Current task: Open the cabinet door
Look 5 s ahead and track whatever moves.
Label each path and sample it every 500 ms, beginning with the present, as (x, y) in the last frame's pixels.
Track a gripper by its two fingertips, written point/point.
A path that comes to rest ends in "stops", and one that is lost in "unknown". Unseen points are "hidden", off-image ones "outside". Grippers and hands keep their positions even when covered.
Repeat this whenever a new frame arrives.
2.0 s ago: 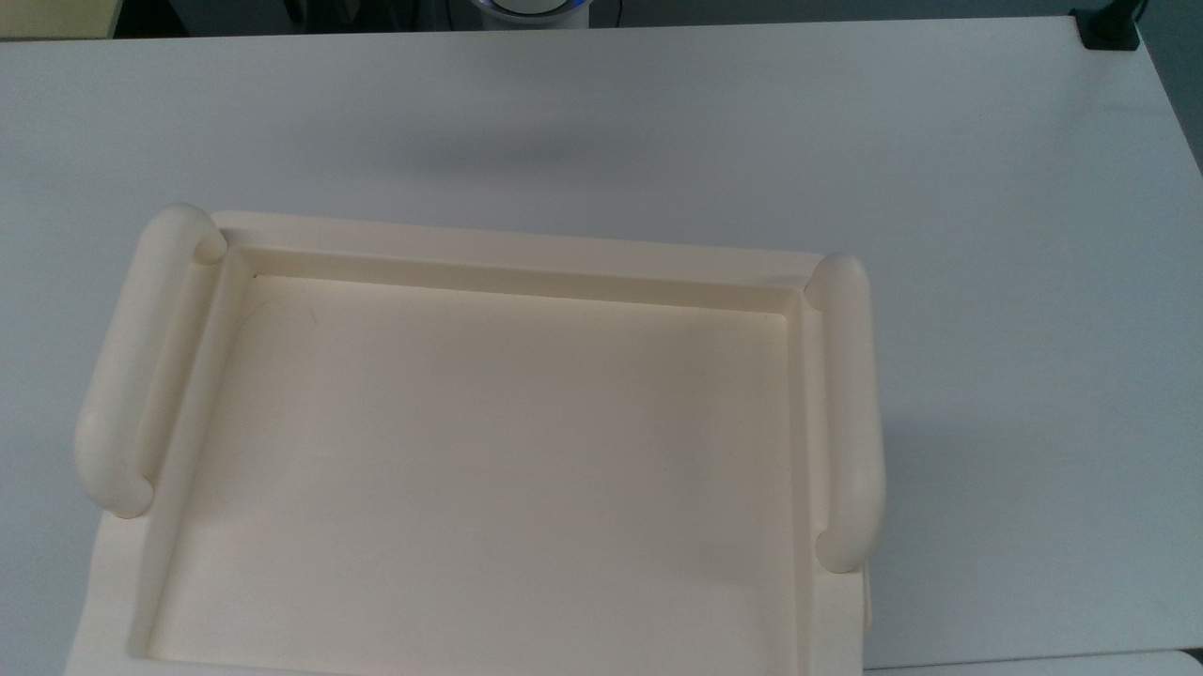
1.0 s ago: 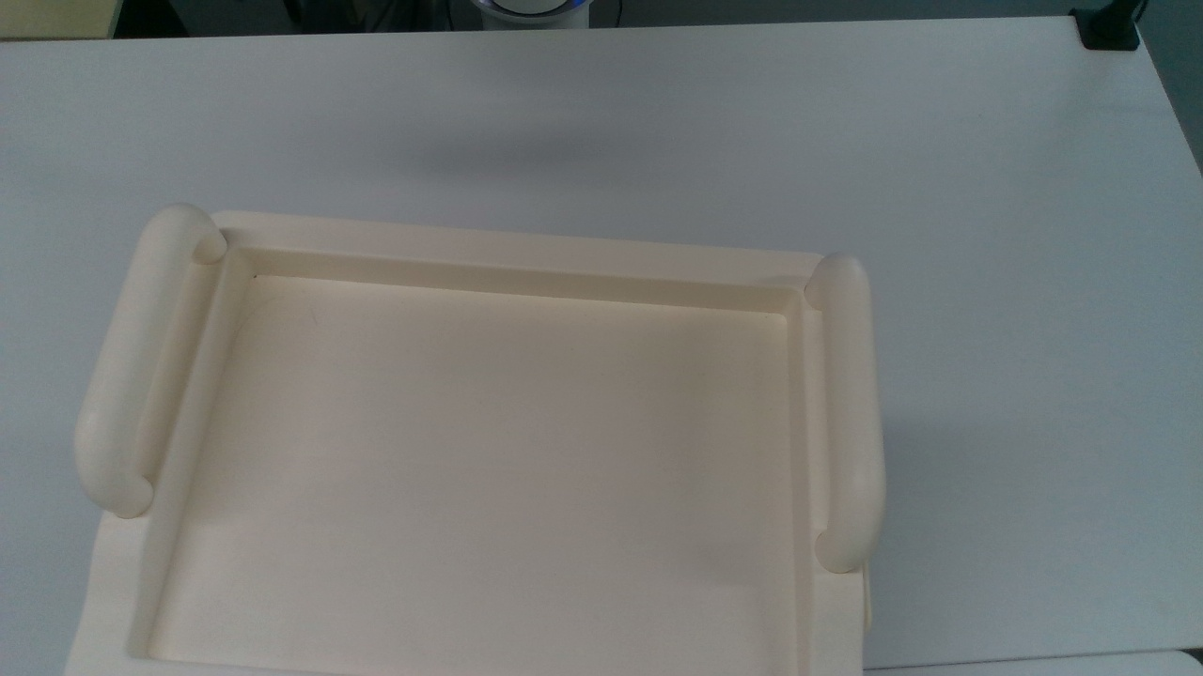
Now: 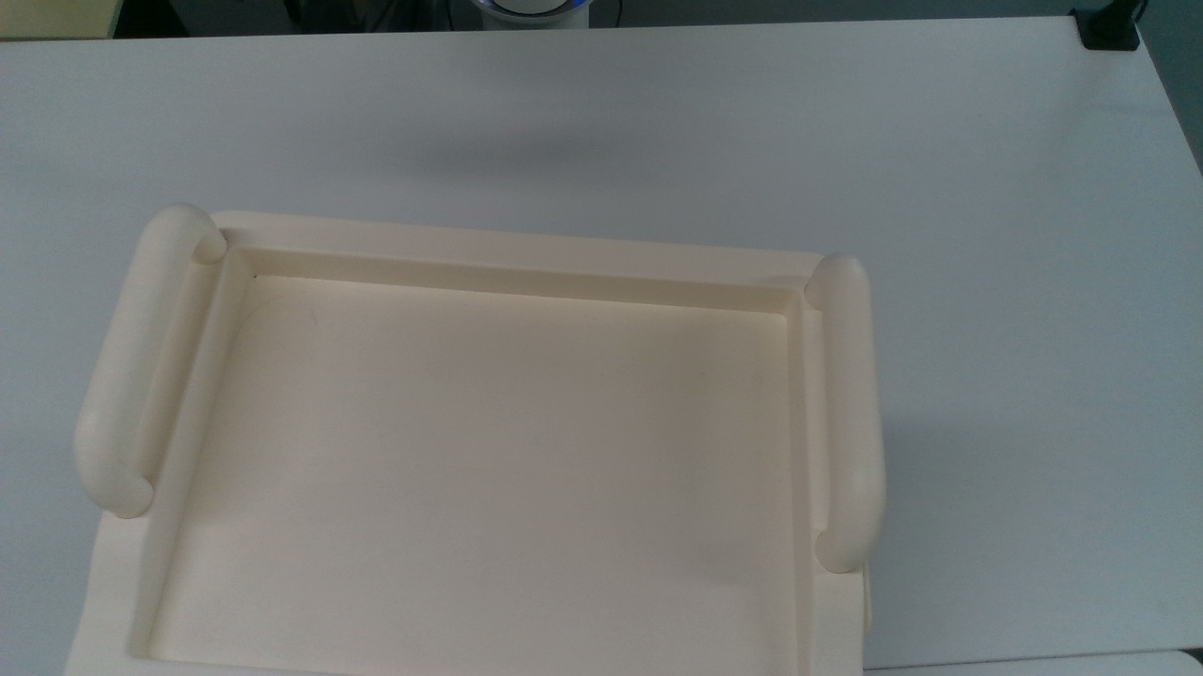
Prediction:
gripper: (253, 6)/(357, 24) (253, 6)/(357, 24) (253, 6)/(357, 24) (253, 6)/(358, 24) (253, 7)/(358, 24) (253, 7)/(358, 24) (254, 7)/(358, 24) (254, 7)/(358, 25) (256, 8)/(360, 25) (283, 20)/(388, 34) (307, 37)/(413, 49)

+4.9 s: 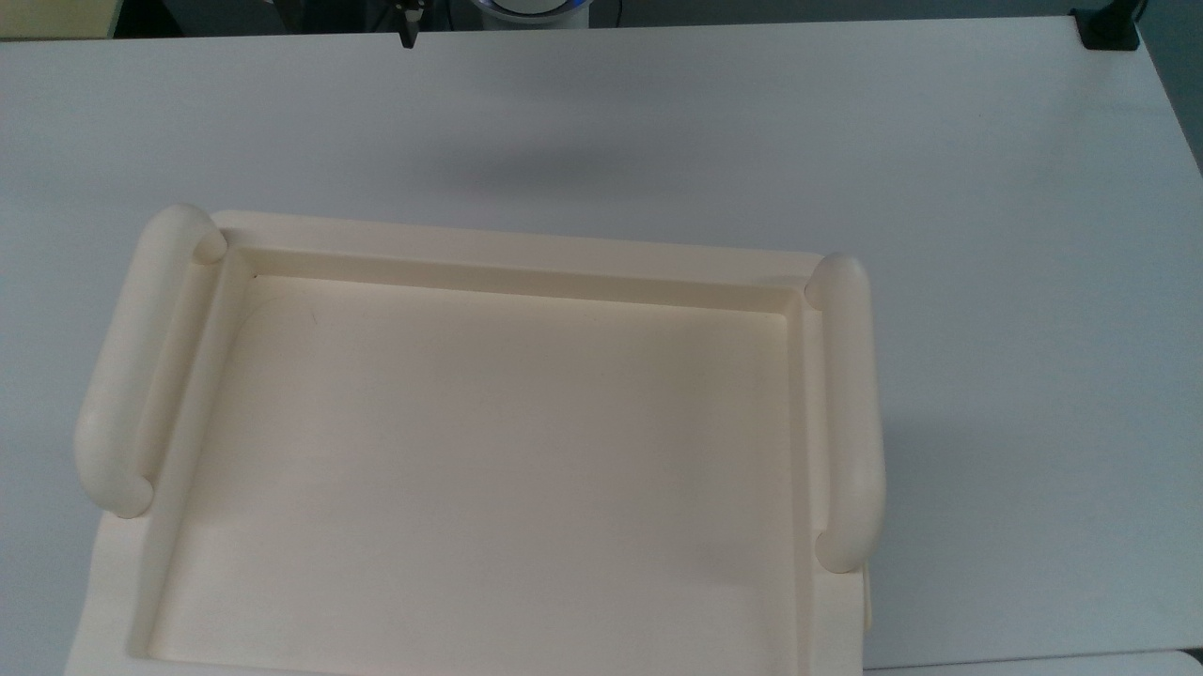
cream wooden cabinet door: hidden hidden hidden hidden hidden hidden hidden hidden (530, 287) (523, 261) (524, 266)
gripper: (303, 33)/(408, 45) (381, 97)/(489, 98) (547, 162)/(664, 151) (617, 233)/(745, 234) (639, 310)/(758, 321) (687, 332)/(756, 338) (704, 337)/(730, 340) (704, 319)/(729, 322) (693, 252)/(716, 255) (608, 152)/(645, 154) (420, 100)/(502, 108)

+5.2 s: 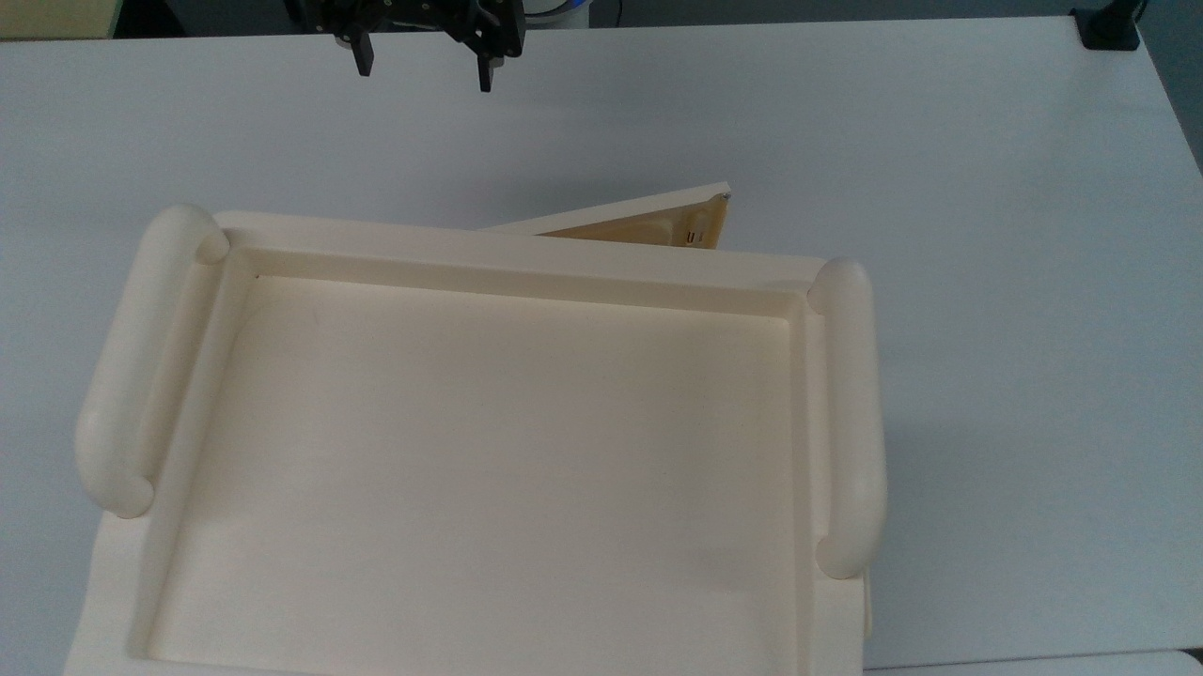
cream wooden cabinet door: (524, 269) (523, 263) (520, 259) (518, 254) (517, 250) (515, 247) (504, 235) (474, 205) (409, 183) (336, 165) (358, 163)
gripper: (378, 76)/(485, 87) (353, 45)/(462, 57) (348, 28)/(455, 41) (398, 47)/(507, 48) (511, 63)/(635, 59) (553, 145)/(667, 164) (546, 140)/(660, 167) (513, 100)/(625, 126) (355, 66)/(465, 91) (288, 35)/(400, 60) outside

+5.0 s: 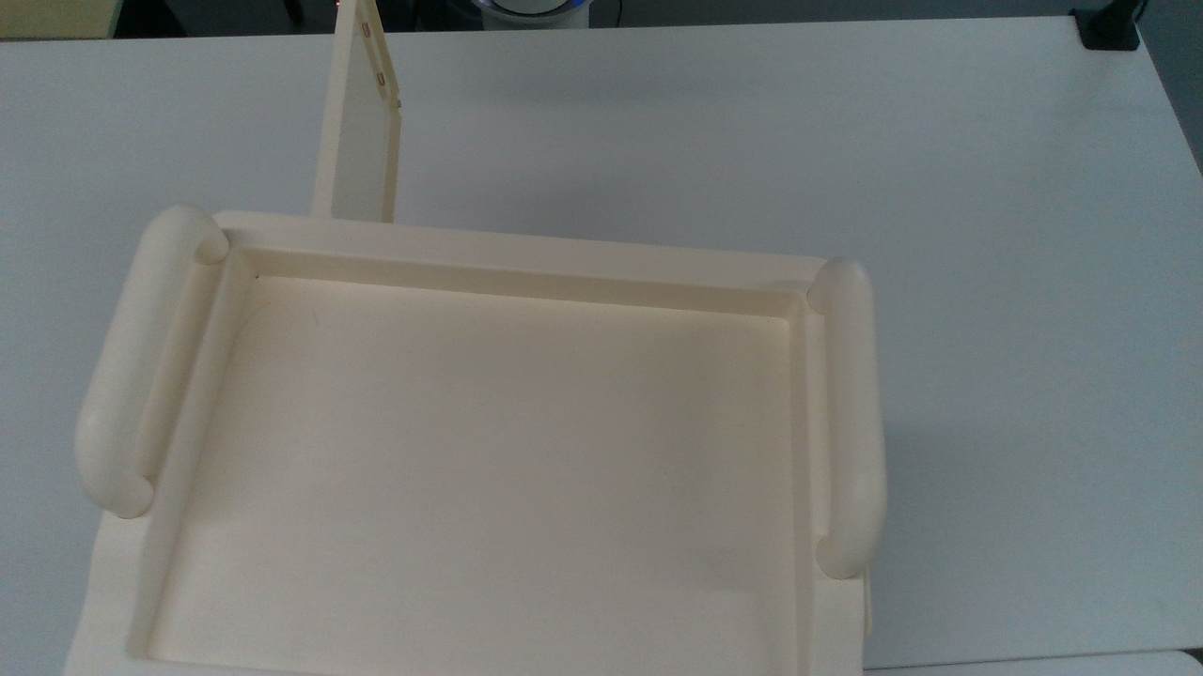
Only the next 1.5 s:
cream wooden cabinet door: (359, 163) (359, 163) (348, 164) (316, 165)
gripper: outside outside (466, 9)/(580, 12) (386, 34)/(496, 39)

